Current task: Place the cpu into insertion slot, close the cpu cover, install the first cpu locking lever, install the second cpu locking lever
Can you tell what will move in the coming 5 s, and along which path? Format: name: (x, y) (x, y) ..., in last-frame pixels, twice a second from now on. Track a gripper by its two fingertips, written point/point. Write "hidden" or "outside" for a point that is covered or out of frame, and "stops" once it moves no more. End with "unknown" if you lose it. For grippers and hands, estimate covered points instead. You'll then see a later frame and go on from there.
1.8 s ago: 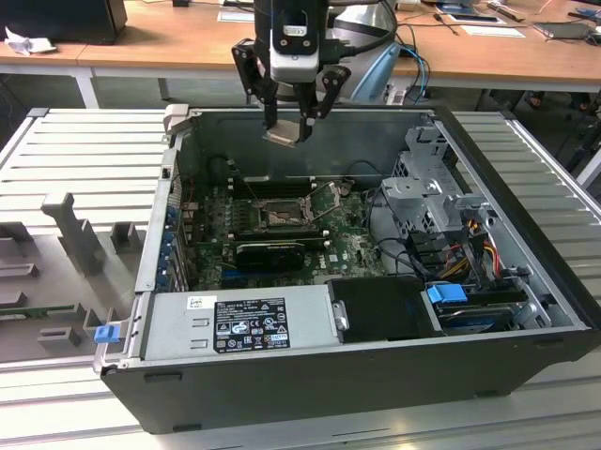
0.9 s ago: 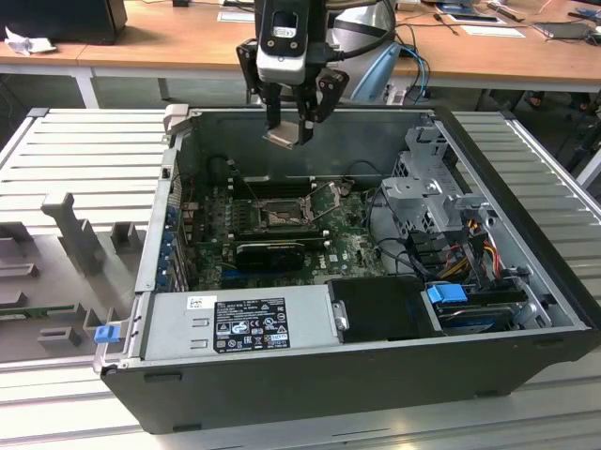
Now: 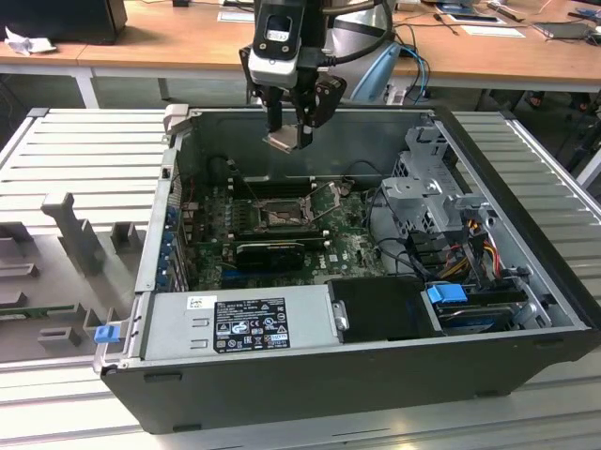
square silver CPU: (287, 139) (288, 140) (288, 141) (289, 142) (289, 144) (291, 146) (291, 147) (292, 150) (292, 153) (291, 158) (290, 162)
gripper: (302, 147)/(277, 133) (302, 149)/(279, 133) (301, 150)/(281, 134) (301, 152)/(283, 135) (300, 154)/(284, 136) (299, 156)/(286, 138) (297, 159)/(289, 140) (296, 161)/(290, 141) (295, 165)/(291, 146) (295, 170)/(291, 151) (294, 174)/(291, 154)

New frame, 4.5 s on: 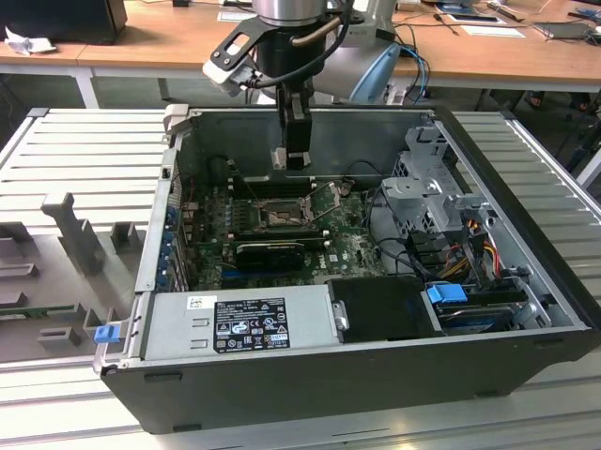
square silver CPU: (291, 158) (290, 162) (290, 168) (290, 174) (289, 179) (289, 184) (288, 189) (287, 196) (286, 200) (285, 205) (284, 209)
gripper: (295, 170)/(291, 151) (294, 174)/(291, 154) (294, 178)/(291, 159) (294, 187)/(290, 167) (293, 194)/(290, 174) (292, 196)/(289, 177) (291, 201)/(288, 182) (290, 205)/(287, 186) (289, 211)/(286, 193) (287, 216)/(284, 197) (286, 221)/(283, 203)

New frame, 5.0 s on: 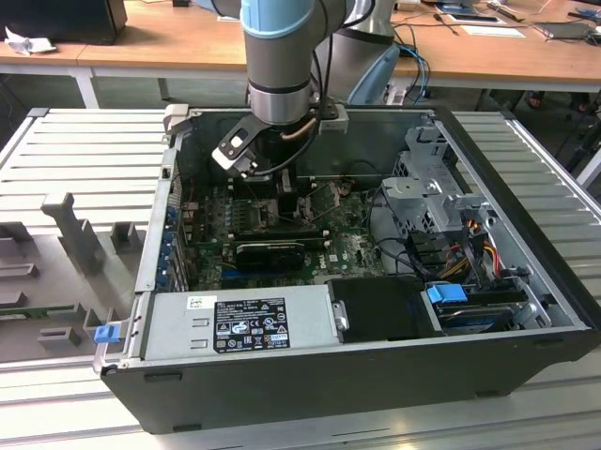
gripper: (286, 221)/(283, 203) (285, 224)/(283, 205) (285, 224)/(283, 206) (285, 225)/(283, 206) (285, 225)/(283, 206) (285, 225)/(284, 207) (285, 226)/(284, 207) (286, 227)/(284, 205) (286, 222)/(284, 202) (285, 209)/(285, 209) (285, 207)/(285, 207)

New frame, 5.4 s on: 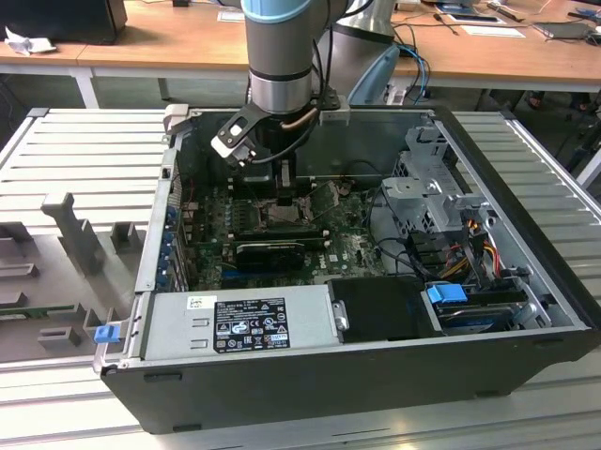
gripper: (285, 206)/(285, 206) (287, 206)/(287, 206) (289, 206)/(289, 206) (290, 206)/(290, 206) (290, 204)/(290, 204) (293, 204)/(293, 203) (293, 197)/(293, 197) (296, 197)/(296, 196) (300, 196)/(300, 196) stops

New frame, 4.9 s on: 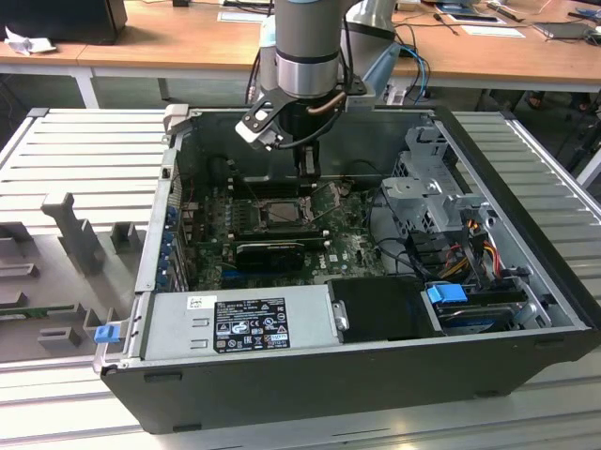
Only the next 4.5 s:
gripper: (305, 196)/(305, 196) (309, 195)/(309, 195) (312, 195)/(312, 195) (313, 193)/(313, 193) (320, 192)/(320, 192) (323, 192)/(323, 191) (324, 189)/(324, 189) (335, 189)/(335, 189) (341, 189)/(341, 188) (345, 189)/(345, 188)

